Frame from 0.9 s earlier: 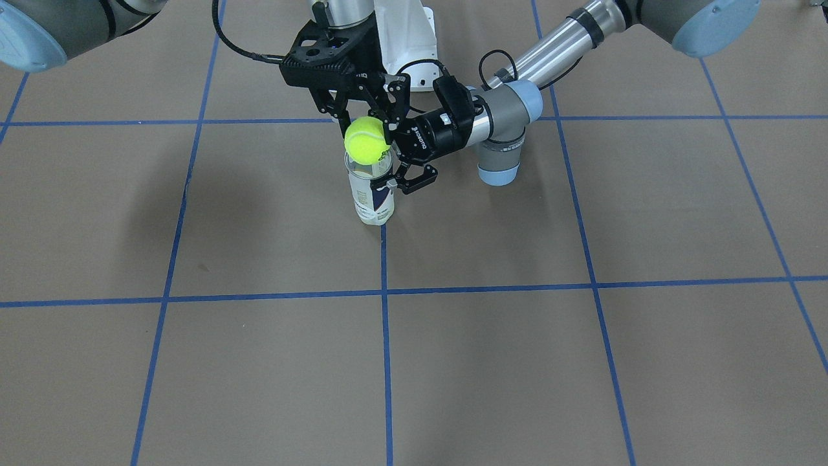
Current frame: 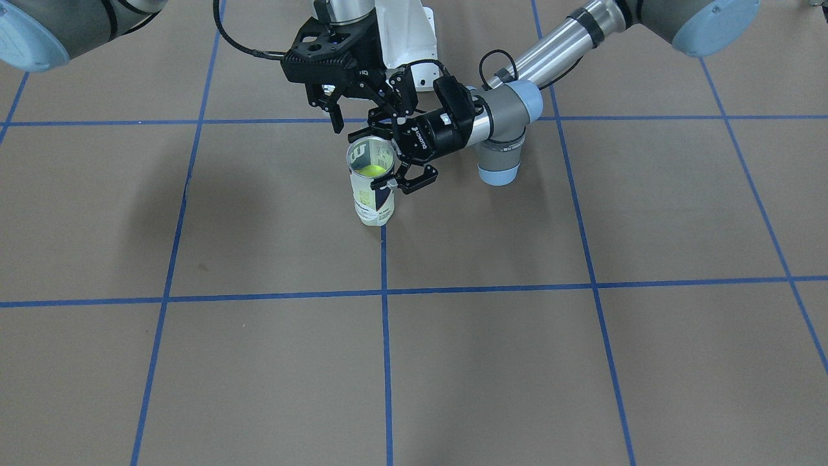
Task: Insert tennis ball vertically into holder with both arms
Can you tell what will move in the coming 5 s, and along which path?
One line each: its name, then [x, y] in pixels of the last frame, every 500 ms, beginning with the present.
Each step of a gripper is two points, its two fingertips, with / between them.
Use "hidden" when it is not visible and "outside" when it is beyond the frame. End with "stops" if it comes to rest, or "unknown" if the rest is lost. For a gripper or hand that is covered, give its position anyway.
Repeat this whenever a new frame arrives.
robot's left gripper: [370, 184]/[349, 141] [370, 184]/[349, 141] [364, 171]/[343, 127] [363, 159]/[341, 111] [411, 190]/[380, 141] [515, 247]/[470, 202] [737, 310]/[667, 276] outside outside outside outside
robot's right gripper: [399, 137]/[345, 132] [396, 130]/[340, 127] [336, 155]/[274, 153] [196, 210]/[125, 209] [13, 261]/outside outside outside outside outside outside outside

